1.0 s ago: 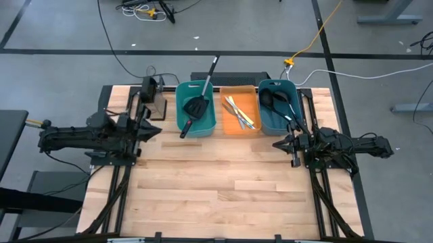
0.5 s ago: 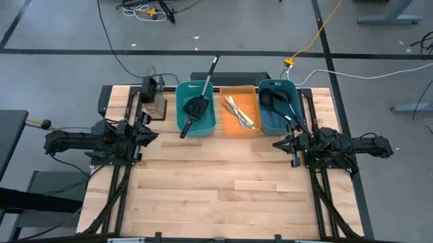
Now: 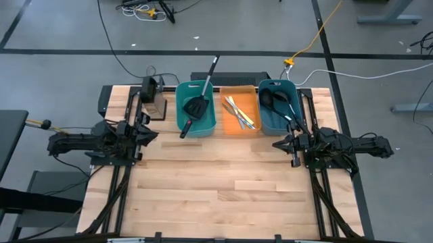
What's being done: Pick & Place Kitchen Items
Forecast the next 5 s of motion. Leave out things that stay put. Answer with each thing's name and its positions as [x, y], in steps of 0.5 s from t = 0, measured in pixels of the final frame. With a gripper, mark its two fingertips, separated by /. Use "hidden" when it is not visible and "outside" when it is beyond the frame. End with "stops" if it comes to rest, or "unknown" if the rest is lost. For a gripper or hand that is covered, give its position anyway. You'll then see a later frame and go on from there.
robot's left gripper: [159, 134]/[159, 134] [159, 134]/[158, 135] [158, 134]/[158, 135] [159, 135]/[159, 135] [161, 137]/[161, 137] [168, 144]/[168, 145] stops

